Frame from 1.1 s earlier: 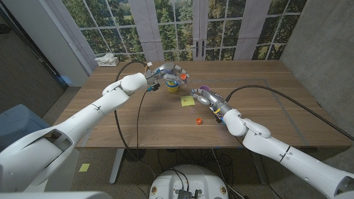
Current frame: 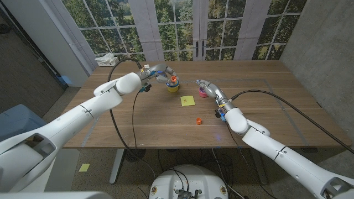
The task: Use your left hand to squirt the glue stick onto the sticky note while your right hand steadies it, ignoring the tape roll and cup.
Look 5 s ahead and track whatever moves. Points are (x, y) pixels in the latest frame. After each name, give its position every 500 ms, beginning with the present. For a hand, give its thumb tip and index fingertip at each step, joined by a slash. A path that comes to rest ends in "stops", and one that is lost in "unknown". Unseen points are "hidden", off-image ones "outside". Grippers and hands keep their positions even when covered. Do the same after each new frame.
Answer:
glue stick with orange base: (174, 81) (170, 82) (167, 85) (164, 88) (161, 90) (159, 92) stops
left robot hand: (172, 83)/(177, 79) (167, 85)/(174, 80) (163, 88)/(170, 82) (160, 92)/(167, 85) (158, 96)/(165, 88) (154, 98)/(162, 90) (155, 99)/(161, 89) (157, 100)/(162, 86) (159, 99)/(162, 83) (166, 91)/(164, 75) (172, 83)/(165, 67)
right robot hand: (200, 88)/(196, 81) (203, 85)/(199, 77) (204, 84)/(201, 75) (206, 83)/(204, 74) (207, 83)/(206, 74) stops

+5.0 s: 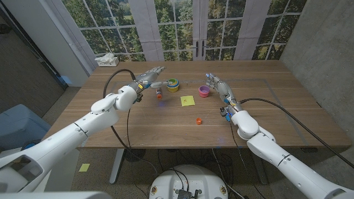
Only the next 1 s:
left robot hand: (172, 83)/(165, 67) (169, 72)/(162, 63) (163, 65)/(159, 61)

